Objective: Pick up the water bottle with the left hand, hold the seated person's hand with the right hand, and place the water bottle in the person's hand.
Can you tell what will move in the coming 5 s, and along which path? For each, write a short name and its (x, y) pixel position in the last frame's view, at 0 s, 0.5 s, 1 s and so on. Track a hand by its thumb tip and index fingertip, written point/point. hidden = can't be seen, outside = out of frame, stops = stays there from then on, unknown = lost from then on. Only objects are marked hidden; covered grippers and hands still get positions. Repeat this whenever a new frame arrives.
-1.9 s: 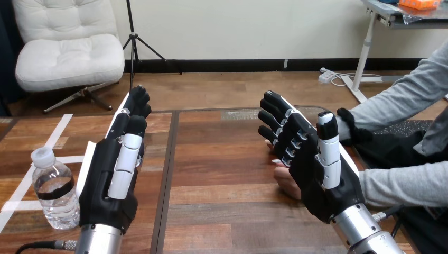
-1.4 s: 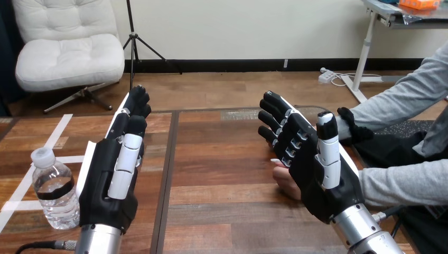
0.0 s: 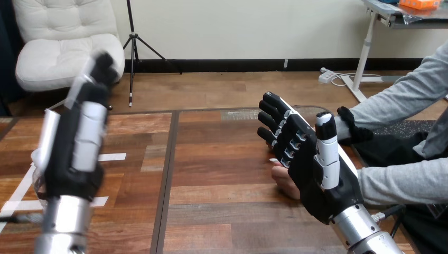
left robot hand: (98, 85)/(102, 53) (67, 66)/(70, 28) (43, 62)/(46, 23) (26, 67)/(27, 32) (8, 72)/(8, 41) outside outside outside (13, 102)/(0, 105) (35, 112)/(0, 107) (56, 126)/(0, 109)

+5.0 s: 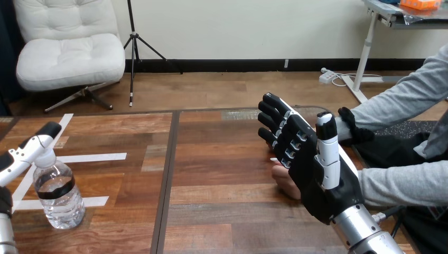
left robot hand: (56, 126)/(0, 109) (64, 128)/(0, 109) (72, 136)/(0, 107) (81, 143)/(1, 104) (89, 147)/(7, 105) (92, 152)/(10, 112) (93, 160)/(12, 122) (94, 168)/(15, 133) (92, 171)/(15, 139) (90, 173)/(14, 144) (91, 171)/(17, 146)

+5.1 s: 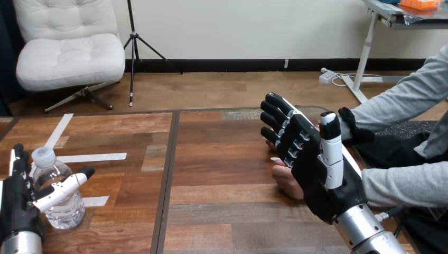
clear plastic water bottle: (57, 191) (58, 190) (59, 188) (61, 185) (61, 182) (59, 179) (48, 175) (51, 177) (61, 179) stops
left robot hand: (91, 170)/(18, 146) (93, 166)/(25, 146) (92, 160)/(28, 146) (93, 157)/(30, 144) (93, 158)/(30, 145) (88, 159)/(29, 147) (68, 161)/(25, 152) (70, 156)/(32, 152) (79, 155)/(41, 152) stops

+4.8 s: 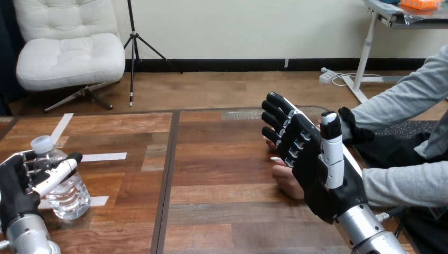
clear plastic water bottle: (60, 180) (60, 178) (61, 176) (65, 171) (70, 163) (78, 157) (92, 148) (109, 144) (119, 145) (122, 146) (124, 146)
left robot hand: (78, 156)/(40, 152) (78, 154)/(39, 151) (80, 153)/(41, 148) (86, 150)/(46, 141) (92, 144)/(51, 132) (102, 139)/(60, 123) (116, 132)/(73, 113) (134, 128)/(90, 106) (144, 129)/(99, 106) (148, 129)/(104, 106) (150, 130)/(107, 106)
right robot hand: (329, 114)/(270, 94) (329, 114)/(270, 94) (329, 114)/(270, 95) (329, 114)/(270, 95) (329, 114)/(270, 95) (328, 114)/(270, 95) (320, 119)/(269, 99) (308, 132)/(268, 110) (314, 130)/(285, 110) (322, 129)/(299, 107) (328, 130)/(311, 105)

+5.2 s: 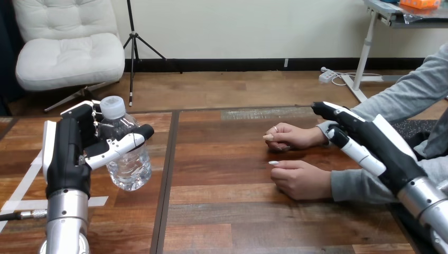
right robot hand: (330, 130)/(313, 106) (336, 138)/(326, 110) (329, 149)/(323, 122) (320, 169)/(320, 133) (318, 184)/(318, 141) (322, 191)/(318, 141) (329, 194)/(321, 140) (336, 195)/(324, 140) (341, 196)/(327, 142) (348, 203)/(330, 149) (351, 207)/(333, 157)

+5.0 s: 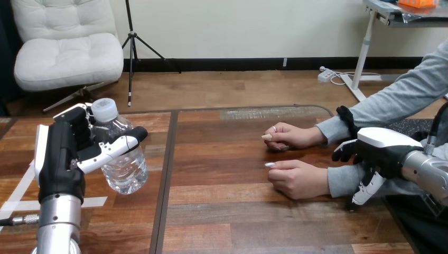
right robot hand: (351, 207)/(333, 157) (348, 210)/(333, 161) (343, 210)/(329, 162) (338, 209)/(327, 163) (335, 206)/(326, 163) (333, 204)/(326, 162) (333, 202)/(326, 161) (333, 200)/(325, 159) (332, 196)/(325, 158) (331, 193)/(325, 157) (330, 192)/(325, 157)
person's left hand: (267, 165)/(271, 175) (267, 165)/(270, 175) (266, 165)/(269, 175) (265, 165)/(269, 175) (263, 167)/(268, 176) (262, 168)/(267, 177) (261, 169)/(266, 178) (260, 170)/(265, 178) stops

